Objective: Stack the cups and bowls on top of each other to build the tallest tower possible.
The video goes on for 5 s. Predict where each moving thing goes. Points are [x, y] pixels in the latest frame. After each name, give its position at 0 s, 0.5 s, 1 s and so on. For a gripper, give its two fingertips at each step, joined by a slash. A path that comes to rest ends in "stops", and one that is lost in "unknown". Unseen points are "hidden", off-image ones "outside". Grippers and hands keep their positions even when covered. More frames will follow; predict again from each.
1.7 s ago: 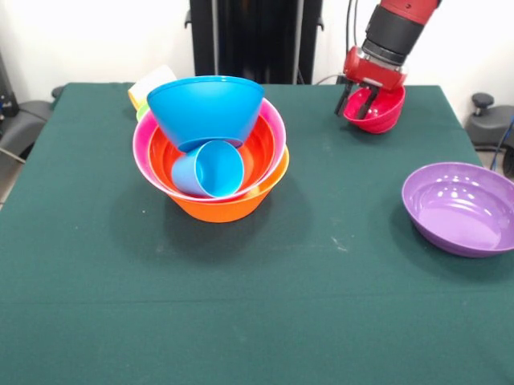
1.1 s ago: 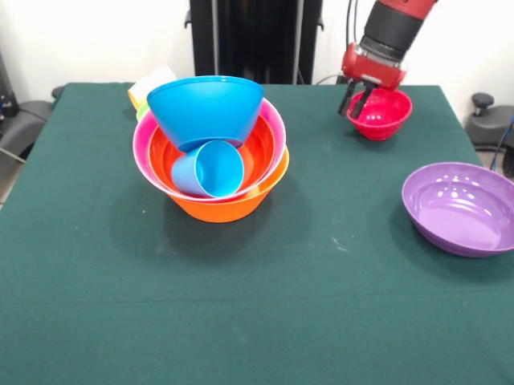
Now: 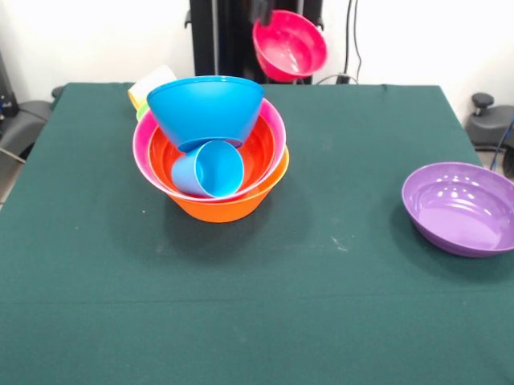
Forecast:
small pink bowl: [289, 46] [280, 20] [269, 16] [254, 20] [218, 50] [228, 83] [247, 98] [238, 249] [172, 284] [186, 265] [201, 276]
gripper: [263, 26]/[263, 26] outside outside outside [167, 15]/[167, 15] [188, 59]/[188, 59] [212, 70]/[212, 70] [229, 71]/[195, 69] [232, 71]/[197, 70] [247, 71]/[212, 71] [270, 72]/[235, 72]

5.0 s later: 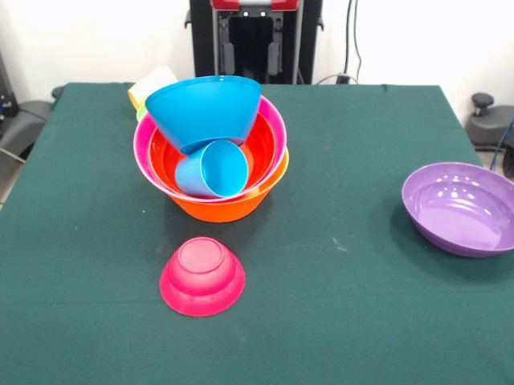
gripper: [274, 72]/[240, 72] [289, 72]/[255, 72] [308, 71]/[274, 71] [385, 70]/[353, 70] [391, 98]/[359, 99] [355, 143]/[325, 142] [343, 145]/[314, 144] [337, 145]/[307, 142] [341, 137]/[309, 135] [352, 124]/[318, 121] [411, 132]/[379, 128]

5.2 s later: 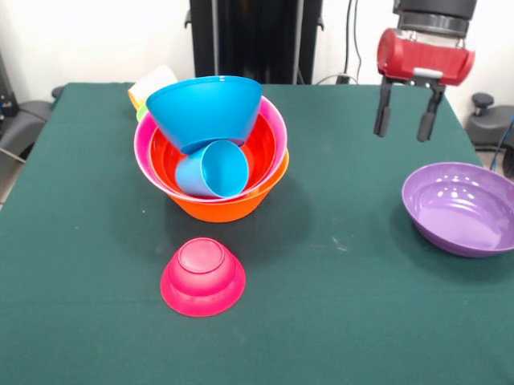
gripper: [420, 138]/[388, 134] [395, 169]/[366, 164] [369, 189]/[340, 184] [363, 140]/[330, 134] [324, 92]/[288, 85] [271, 70]/[234, 65] [285, 75]/[248, 71] [310, 83]/[271, 81] [309, 108]/[272, 108] [303, 103]/[265, 103] [312, 89]/[274, 90]

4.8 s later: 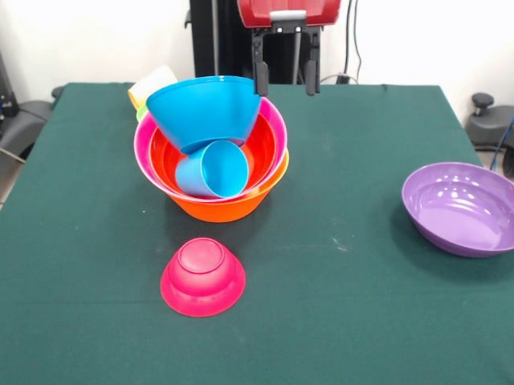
gripper: [310, 91]/[272, 92] [307, 81]/[269, 83] [259, 69]/[223, 71] [242, 80]/[208, 81] [278, 99]/[245, 102] [297, 104]/[265, 108] [283, 91]/[249, 94] [260, 48]/[224, 50] [278, 59]/[242, 62] [264, 64]/[229, 67] [228, 51]/[195, 52]

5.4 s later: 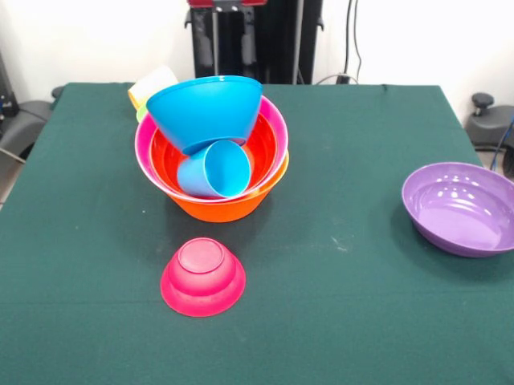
gripper: [249, 61]/[217, 63] [284, 78]/[254, 82] [277, 81]/[246, 85] [274, 71]/[240, 73] [278, 58]/[240, 60] [292, 56]/[251, 58] [380, 75]/[341, 77] [457, 101]/[425, 103] [449, 136]/[417, 138] [399, 175]/[369, 175] [367, 179]/[340, 177]

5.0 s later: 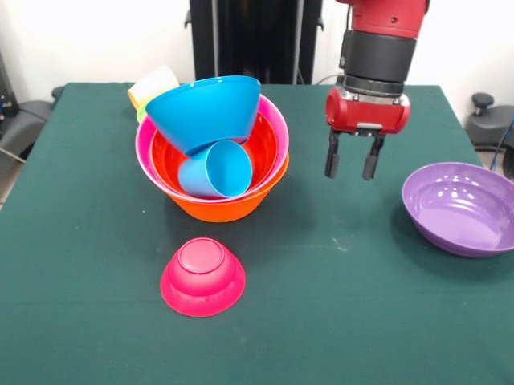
gripper: [367, 179]/[340, 177] [381, 162]/[354, 158] [393, 149]/[365, 143] [386, 163]/[359, 155] [402, 157]/[373, 148] [442, 134]/[410, 127] [428, 153]/[395, 146] [427, 161]/[396, 154] [511, 114]/[480, 108] outside [496, 139]/[466, 133]

